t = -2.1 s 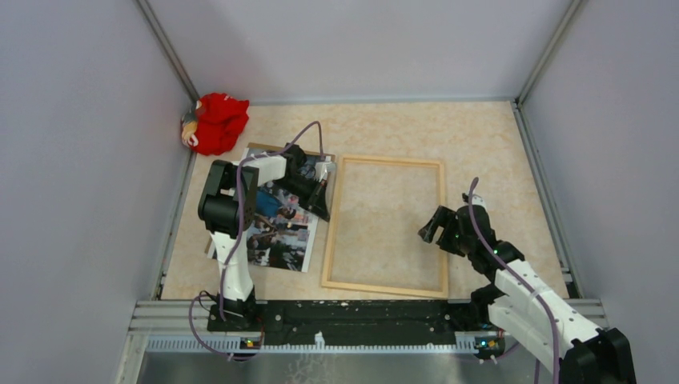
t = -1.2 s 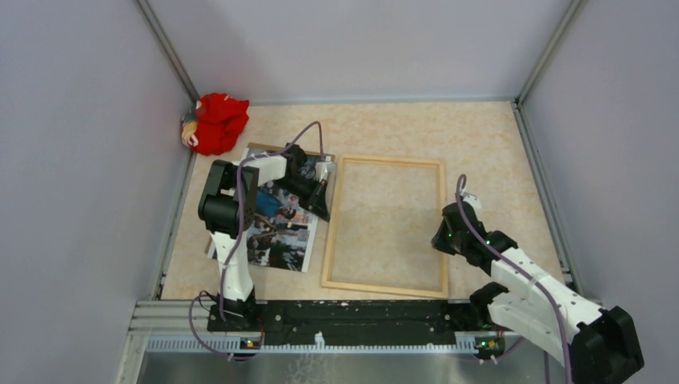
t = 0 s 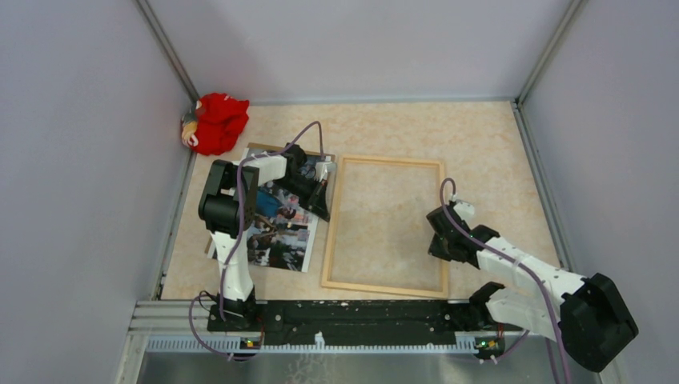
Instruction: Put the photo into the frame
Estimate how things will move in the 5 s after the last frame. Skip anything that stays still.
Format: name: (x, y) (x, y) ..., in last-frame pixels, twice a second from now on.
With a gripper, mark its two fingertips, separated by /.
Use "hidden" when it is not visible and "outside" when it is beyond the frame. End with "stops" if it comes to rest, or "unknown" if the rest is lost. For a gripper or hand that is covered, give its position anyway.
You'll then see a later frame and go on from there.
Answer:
robot's left gripper: (329, 219)/(329, 219) (329, 219)/(329, 219) (328, 218)/(328, 218) (328, 218)/(328, 218) (327, 218)/(327, 218) (327, 217)/(327, 217) (327, 217)/(327, 217) (327, 217)/(327, 217) (322, 215)/(322, 215) (320, 213)/(320, 213) (318, 211)/(318, 211)
robot's right gripper: (435, 250)/(435, 250) (436, 246)/(436, 246) (440, 201)/(441, 201) (436, 188)/(436, 188) (436, 191)/(436, 191) (434, 189)/(434, 189) (437, 165)/(437, 165) (436, 174)/(436, 174) (415, 159)/(416, 159) (377, 169)/(377, 169) (374, 168)/(374, 168)

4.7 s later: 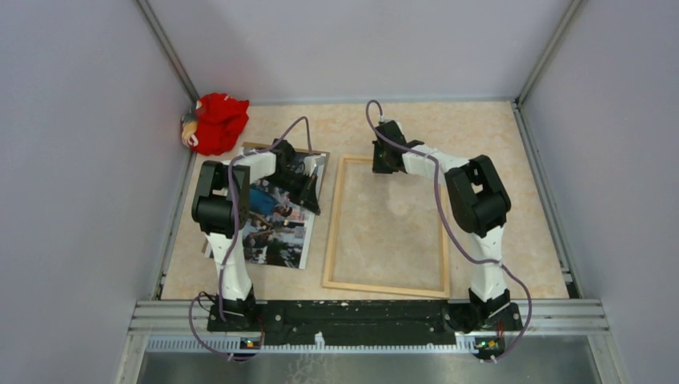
robot's left gripper: (319, 212)/(319, 212) (314, 198)/(314, 198) (246, 178)/(246, 178) (251, 193)/(251, 193) (254, 192)/(254, 192) (310, 204)/(310, 204) stops
robot's right gripper: (375, 170)/(376, 170) (364, 158)/(370, 159) (312, 172)/(329, 173) (311, 190)/(327, 190) (313, 196)/(328, 196) (351, 199)/(370, 192) (366, 288)/(376, 264) (363, 280)/(371, 257) (361, 283)/(367, 260) (362, 286)/(368, 264) (360, 280)/(366, 258)

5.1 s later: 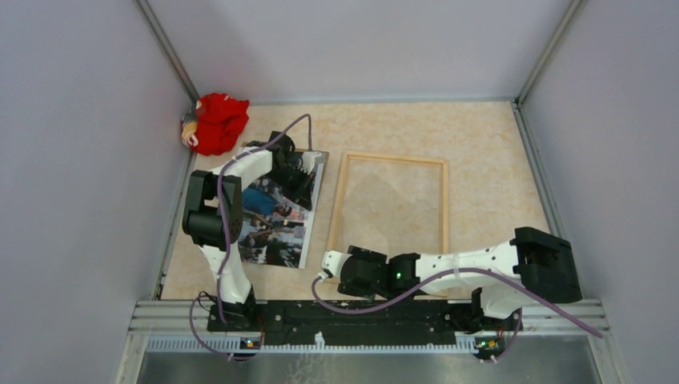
wooden picture frame: (390, 223) (390, 223) (391, 221) (392, 218) (393, 215) (394, 214) stops
clear plastic sheet: (390, 223) (390, 223) (391, 221) (392, 218) (393, 215) (394, 214) stops
robot's left gripper: (311, 209)/(311, 209) (316, 211)/(316, 211) (329, 219)/(330, 219) (332, 225)/(332, 225) (334, 221)/(335, 221) (334, 222)/(334, 222) (333, 222)/(333, 222) (331, 221)/(331, 221) (330, 219)/(330, 219) (327, 217)/(327, 217) (325, 215)/(325, 215)
robot's right gripper: (361, 280)/(366, 259) (362, 278)/(367, 257) (362, 276)/(368, 256) (364, 268)/(369, 251) (364, 265)/(369, 248) (365, 252)/(370, 238) (371, 271)/(379, 246) (378, 274)/(382, 254) (378, 266)/(382, 249) (378, 262)/(380, 249) (375, 250)/(375, 247)

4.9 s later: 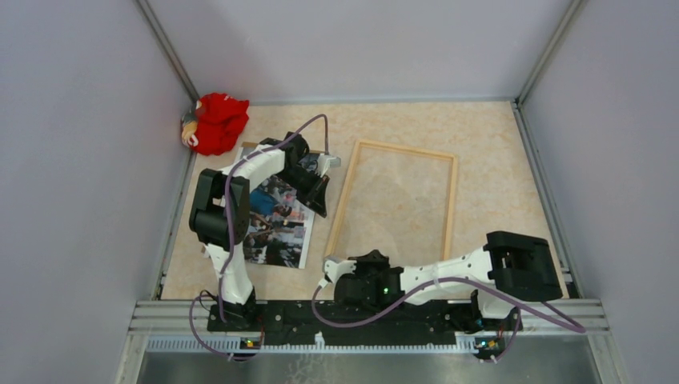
wooden picture frame: (396, 210) (396, 210) (396, 210) (385, 208) (374, 205) (370, 205) (370, 205) (375, 206) (377, 200) (376, 185) (380, 187)
clear plastic sheet: (396, 210) (396, 210) (396, 210) (385, 208) (374, 205) (370, 205) (370, 205) (375, 206) (377, 200) (376, 185) (380, 187)
robot's left gripper: (325, 215)/(326, 215) (325, 217)/(325, 217) (336, 212)/(338, 213) (344, 216)/(344, 216) (347, 222)/(347, 222) (348, 217)/(349, 217) (312, 184)/(313, 184) (319, 202)/(319, 202) (322, 203)/(322, 203) (329, 205)/(329, 205) (333, 206)/(333, 206)
robot's right gripper: (375, 249)/(375, 249) (366, 256)/(379, 230) (419, 202)/(451, 204) (425, 217)/(452, 228) (407, 187)/(420, 196) (413, 184)/(430, 196) (418, 207)/(444, 216) (414, 202)/(439, 211) (413, 196)/(434, 207) (399, 161)/(402, 166) (390, 167)/(393, 175)

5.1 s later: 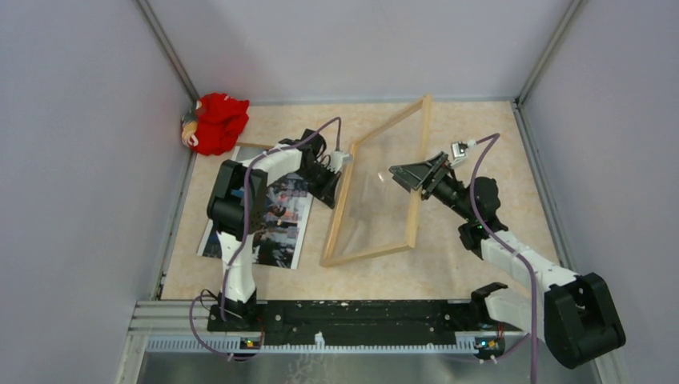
wooden picture frame: (380, 187) (378, 187) (378, 186) (378, 185) (378, 184) (378, 182) (379, 178) (385, 181) (396, 191) (403, 198) (391, 182)
clear plastic sheet: (380, 187) (378, 188) (378, 188) (378, 188) (378, 187) (378, 185) (376, 182) (373, 183) (367, 187) (359, 187) (335, 161)
robot's left gripper: (333, 206)/(333, 206) (315, 189)/(317, 190) (298, 164)/(311, 180) (326, 207)/(324, 241) (342, 220)/(342, 255) (346, 217)/(350, 251) (339, 215)/(342, 230) (332, 208)/(332, 208) (334, 197)/(334, 197) (322, 182)/(322, 182) (309, 126)/(309, 126)
robot's right gripper: (391, 166)/(393, 174) (391, 161)/(391, 170) (392, 160)/(392, 169) (393, 158)/(393, 167) (396, 156)/(396, 165) (398, 154)/(398, 163) (399, 153)/(399, 164) (402, 156)/(402, 167) (418, 181)/(420, 193) (420, 207)/(427, 221) (421, 212)/(426, 215)

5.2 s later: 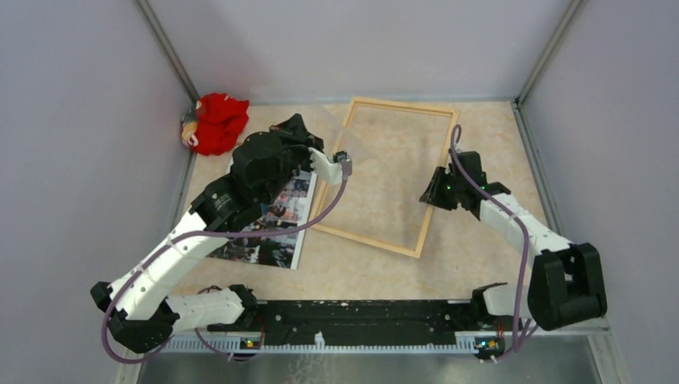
wooden picture frame: (386, 175) (380, 189) (380, 189) (380, 189) (383, 190) (402, 194) (406, 199) (405, 204) (406, 204) (411, 206) (417, 218)
clear plastic sheet: (324, 148) (285, 119) (253, 106) (240, 113) (239, 116) (239, 117) stops
robot's left gripper: (298, 116)/(298, 116) (274, 94)/(274, 94) (224, 75)/(224, 75) (205, 76)/(205, 76) (202, 80)/(202, 80) (203, 82)/(203, 82) stops
robot's right gripper: (422, 199)/(428, 201) (424, 206)/(442, 208) (393, 162)/(421, 167) (328, 162)/(352, 164) (337, 162)/(345, 162) (350, 178)/(352, 177) (360, 214)/(361, 213) (349, 172)/(370, 166) (345, 174)/(358, 169) (342, 183)/(343, 182) (350, 228)/(351, 227)

